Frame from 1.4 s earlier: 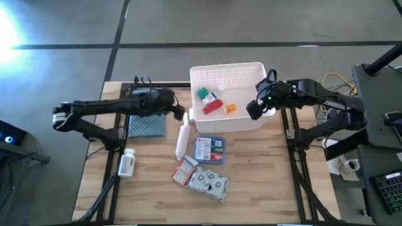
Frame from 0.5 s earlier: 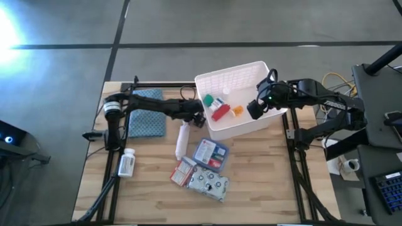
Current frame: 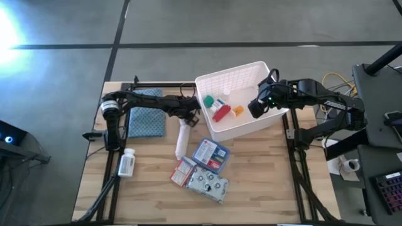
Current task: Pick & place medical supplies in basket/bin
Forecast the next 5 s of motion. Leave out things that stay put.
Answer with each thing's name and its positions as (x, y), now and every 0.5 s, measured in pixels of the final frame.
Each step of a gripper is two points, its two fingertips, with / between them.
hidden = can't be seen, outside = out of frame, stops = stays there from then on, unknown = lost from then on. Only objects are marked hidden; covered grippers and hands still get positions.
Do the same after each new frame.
white plastic basket: (240, 100) (240, 100) (240, 100) (240, 100) (240, 100) (238, 98) (235, 95) (233, 94) (232, 96) stops
small white gauze roll: hidden hidden hidden (223, 114) (254, 108) (254, 107) (247, 107) (240, 108) (233, 110) (229, 112) (230, 112)
thin white gauze roll: (182, 122) (179, 122) (177, 123) (174, 123) (174, 123) (174, 123) (174, 123) (174, 123) (174, 123) (174, 123) hidden
red bandage roll: (221, 113) (221, 113) (221, 113) (221, 113) (221, 113) (219, 110) (217, 106) (215, 104) (213, 105) stops
orange pill bottle: (236, 111) (236, 111) (236, 111) (236, 111) (236, 110) (234, 108) (231, 107) (227, 106) (223, 107) stops
robot's left gripper: (183, 111)/(188, 115) (172, 94)/(177, 97) (206, 85)/(209, 89) (207, 82)/(213, 92) (180, 85)/(189, 93) (183, 101)/(192, 105) (193, 100)/(201, 105) (175, 84)/(185, 90) (158, 107)/(168, 109) (164, 121)/(174, 123) (171, 125)/(177, 126)
robot's right gripper: (252, 102)/(263, 94) (253, 97)/(265, 89) (247, 91)/(258, 83) (253, 92)/(265, 84) (275, 83)/(290, 82) (267, 89)/(280, 90) (250, 96)/(262, 97) (256, 90)/(268, 89) (260, 78)/(273, 76) stops

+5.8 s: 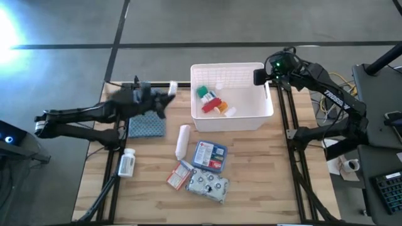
small white gauze roll: (231, 112) (233, 113) (235, 113) (237, 114) stops
thin white gauze roll: (173, 89) (189, 99) (206, 108) (215, 114) (215, 114) (215, 114) (215, 114) (215, 114) (215, 114) (216, 115) (219, 116)
large wrapped bandage roll: (182, 142) (182, 142) (182, 142) (182, 142) (182, 142) (181, 142) (181, 141) (193, 121) (206, 101) (213, 88) (202, 99)
orange pill bottle: (220, 107) (221, 107) (221, 107) (222, 107) (222, 107) (222, 107) (222, 107) (222, 107) (222, 107) (223, 107) (230, 109)
robot's left gripper: (175, 92)/(175, 93) (206, 84)/(208, 86) (199, 85)/(205, 94) (167, 105)/(175, 112) (172, 132)/(180, 134) (178, 139)/(185, 143) (177, 144)/(184, 147) (170, 114)/(174, 115) (194, 82)/(198, 86) (208, 75)/(216, 83) (200, 70)/(207, 80)
robot's right gripper: (257, 74)/(270, 73) (252, 77)/(264, 76) (250, 88)/(261, 84) (252, 91)/(264, 87) (256, 95)/(268, 91) (256, 94)/(269, 90) (256, 94)/(269, 89) (257, 92)/(270, 87) (258, 91)/(270, 87) (256, 97)/(268, 93) (251, 110)/(263, 105)

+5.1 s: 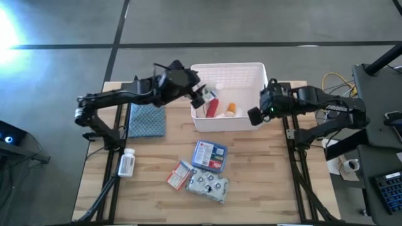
robot's left gripper: (196, 71)/(203, 82) (170, 95)/(176, 105) (170, 128)/(173, 135) (177, 133)/(180, 140) (187, 141)/(191, 148) (193, 149)/(196, 156) (192, 149)/(195, 156) (191, 149)/(195, 156) (188, 149)/(192, 156) (190, 148)/(193, 155) (190, 146)/(193, 153)
robot's right gripper: (250, 115)/(262, 110) (243, 135)/(254, 134) (231, 161)/(243, 157) (228, 167)/(239, 168) (225, 159)/(233, 162) (222, 156)/(230, 160) (218, 154)/(227, 156) (213, 157)/(221, 156) (207, 153)/(214, 152) (208, 158)/(214, 157) (211, 158)/(214, 156)

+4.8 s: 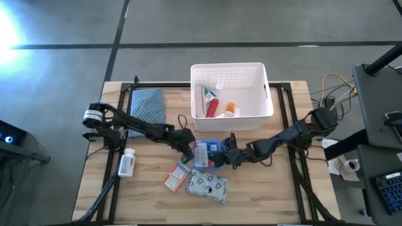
blue first aid kit: (209, 155) (209, 148) (225, 108) (231, 101) (233, 103) (238, 100) stops
robot's left gripper: (190, 148)/(194, 155) (184, 141)/(187, 147) (179, 129)/(181, 135) (181, 133)/(184, 138) (169, 142)/(172, 148) (139, 144)/(147, 147) (132, 159)/(141, 162) (123, 163)/(131, 166) (120, 162)/(130, 165) (121, 164)/(133, 167) (123, 161)/(134, 164)
robot's right gripper: (209, 158)/(213, 158) (211, 154)/(213, 152) (225, 112)/(229, 110) (230, 98)/(237, 97) (228, 106)/(239, 101) (230, 106)/(241, 99) (230, 107)/(242, 100) (230, 108)/(241, 101) stops

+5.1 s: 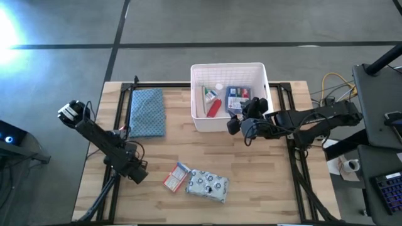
white pill bottle: hidden (147, 158) (163, 127) (180, 101) (204, 98) (222, 96) (230, 95) (235, 90) stops
red and white zip packet: (177, 177) (177, 177) (177, 177) (177, 177) (177, 177) (177, 177) (177, 177) (177, 177) (177, 177) (179, 178) (191, 164)
robot's left gripper: (123, 162)/(135, 165) (144, 159)/(153, 162) (159, 126)/(167, 130) (183, 99)/(190, 107) (204, 96)/(207, 101) (205, 79)/(212, 88) (176, 114)/(179, 128) (158, 152)/(166, 160) (158, 166)/(167, 173) (163, 173)/(172, 179) (182, 159)/(186, 161)
robot's right gripper: (229, 111)/(240, 103) (229, 111)/(240, 104) (233, 111)/(243, 104) (239, 110)/(247, 104) (234, 121)/(242, 115) (232, 124)/(240, 118) (234, 124)/(243, 118) (232, 130)/(241, 124) (225, 152)/(232, 146) (218, 167)/(226, 161) (217, 167)/(226, 161)

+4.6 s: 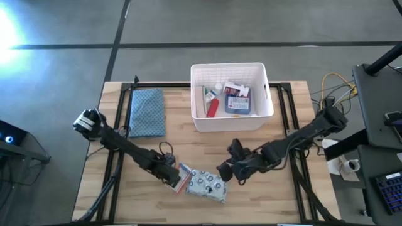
red and white zip packet: (179, 178) (194, 160) (197, 157) (197, 157) (197, 157) (196, 157) (196, 156) (197, 156) (200, 150) (217, 123) (246, 98)
robot's left gripper: (165, 173)/(173, 179) (186, 154)/(190, 156) (186, 150)/(188, 152) (178, 159)/(180, 161) (178, 158)/(180, 160) (178, 158)/(180, 160) (179, 158)/(181, 160) (180, 158)/(182, 159) (182, 156)/(184, 158) (184, 148)/(186, 150) (188, 149)/(190, 151)
robot's right gripper: (218, 168)/(226, 162) (217, 166)/(226, 161) (215, 168)/(224, 166) (203, 161)/(211, 158) (203, 158)/(209, 157) (201, 161)/(206, 160) (201, 158)/(204, 158) (202, 155)/(202, 155) (203, 147)/(203, 147) (224, 112)/(224, 112) (247, 93)/(248, 93)

